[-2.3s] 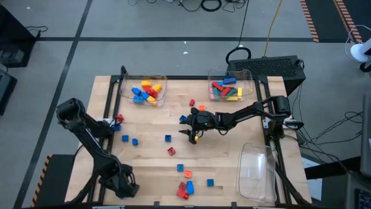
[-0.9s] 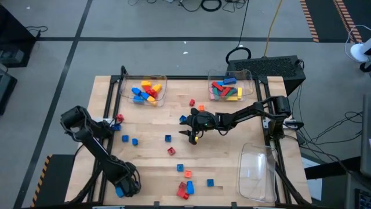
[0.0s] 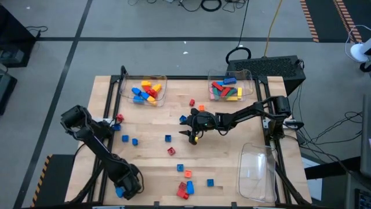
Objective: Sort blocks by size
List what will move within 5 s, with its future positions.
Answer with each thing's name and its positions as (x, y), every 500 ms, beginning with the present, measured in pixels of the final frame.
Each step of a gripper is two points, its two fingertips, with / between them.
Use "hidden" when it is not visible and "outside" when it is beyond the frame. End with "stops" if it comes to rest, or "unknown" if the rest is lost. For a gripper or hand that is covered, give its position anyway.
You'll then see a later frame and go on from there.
large blue block: (119, 192) (120, 190) (120, 189) (122, 174) hidden hidden (139, 90) hidden hidden hidden (140, 88)
robot's left gripper: (116, 183)/(125, 195) (116, 185)/(124, 198) (115, 188)/(121, 197) (118, 168)/(124, 177) (131, 126)/(137, 135) (136, 100)/(143, 107) (137, 83)/(145, 89) (134, 83)/(144, 90) (127, 89)/(136, 96) (122, 109)/(126, 112) (121, 115)/(121, 115)

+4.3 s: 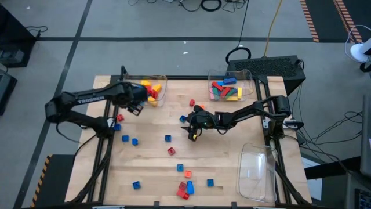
small red block: (120, 118) hidden hidden hidden hidden (139, 129) hidden (137, 133) (138, 133) hidden (157, 127)
small blue block: (135, 142) (135, 142) (135, 142) (135, 142) (135, 142) (135, 142) (135, 142) (134, 151) stops
robot's left gripper: (122, 101)/(129, 106) (119, 115)/(121, 116) (120, 117)/(120, 117) (117, 118)/(117, 118) (123, 121)/(123, 121) (125, 122)/(125, 122) (119, 127)/(119, 127) (115, 128)/(115, 128) (124, 128)/(124, 128) (148, 136)/(148, 136) (124, 136)/(124, 136)

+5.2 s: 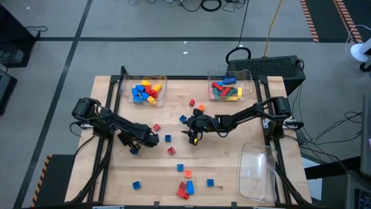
small blue block: hidden (126, 136) (122, 136) (120, 136) (120, 136) hidden hidden hidden hidden hidden (150, 135)
robot's left gripper: (119, 138)/(119, 138) (132, 142)/(132, 142) (125, 135)/(125, 135) (131, 139)/(131, 139) (124, 132)/(124, 132) (114, 134)/(114, 134) (121, 137)/(121, 137) (143, 133)/(143, 133) (158, 126)/(158, 126) (164, 116)/(165, 118) (169, 117)/(170, 121)
robot's right gripper: (181, 131)/(183, 123) (181, 130)/(183, 123) (181, 130)/(183, 123) (181, 130)/(183, 123) (181, 130)/(183, 123) (181, 130)/(183, 123) (181, 130)/(183, 123) (181, 130)/(183, 123) (186, 118)/(188, 111) (202, 116)/(202, 107) (202, 111)/(202, 103)

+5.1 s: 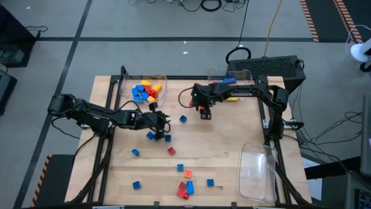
large blue block: (190, 188) (190, 188) (190, 188) (190, 188) hidden hidden (183, 182) (183, 182) (182, 181) (181, 181) (171, 149)
small red block: (183, 186) (183, 186) (183, 186) (183, 186) (183, 186) (174, 185) (161, 182) stops
small orange block: (188, 174) (188, 174) (188, 174) (188, 174) (188, 174) (188, 174) (188, 173) (188, 173) hidden (197, 166) (197, 166)
robot's left gripper: (170, 117)/(171, 120) (173, 143)/(172, 147) (178, 156)/(176, 164) (176, 161)/(174, 170) (175, 158)/(175, 167) (175, 158)/(175, 167) (169, 154)/(169, 164) (167, 164)/(166, 173) (167, 163)/(166, 172) (167, 162)/(166, 171) (158, 149)/(159, 158)
robot's right gripper: (201, 112)/(201, 104) (206, 125)/(207, 117) (200, 171)/(198, 159) (193, 192)/(190, 176) (192, 195)/(188, 181) (192, 189)/(191, 180) (187, 178)/(187, 177) (183, 188)/(182, 178) (183, 189)/(182, 178) (182, 182)/(182, 178) (172, 155)/(172, 151)

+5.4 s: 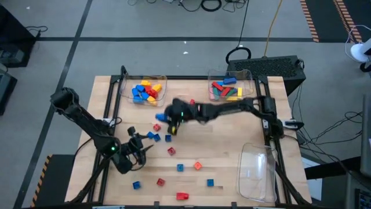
large blue block: (162, 118) (157, 93) (158, 96) stops
robot's left gripper: (152, 137)/(154, 145) (150, 131)/(154, 138) (151, 133)/(155, 140) (151, 139)/(154, 146) (154, 145)/(157, 152) (158, 151)/(160, 158) (161, 153)/(163, 161) (163, 149)/(165, 157) (163, 149)/(165, 157) (163, 146)/(166, 154) (153, 144)/(156, 152)
robot's right gripper: (161, 119)/(162, 116) (156, 95)/(158, 92) (153, 95)/(156, 89) (156, 113)/(158, 104) (163, 140)/(163, 131) (169, 163)/(170, 154) (176, 184)/(177, 174) (180, 199)/(180, 189) (181, 201)/(181, 189) (180, 193)/(180, 188) (167, 162)/(167, 158)

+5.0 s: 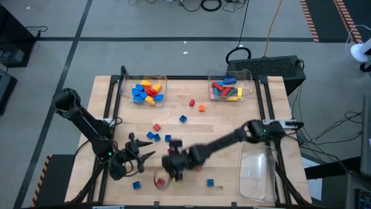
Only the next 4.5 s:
robot's left gripper: (153, 144)/(156, 152) (145, 130)/(150, 137) (145, 123)/(150, 129) (148, 118)/(153, 124) (149, 122)/(154, 127) (149, 121)/(154, 126) (150, 120)/(154, 126) (150, 120)/(155, 126) (151, 120)/(156, 126) (154, 121)/(158, 127)
robot's right gripper: (167, 162)/(167, 158) (163, 118)/(164, 114) (158, 93)/(159, 89) (159, 88)/(160, 83) (172, 97)/(173, 89) (184, 119)/(181, 111) (184, 122)/(180, 114) (185, 123)/(182, 117) (194, 124)/(193, 121) (199, 134)/(198, 129)

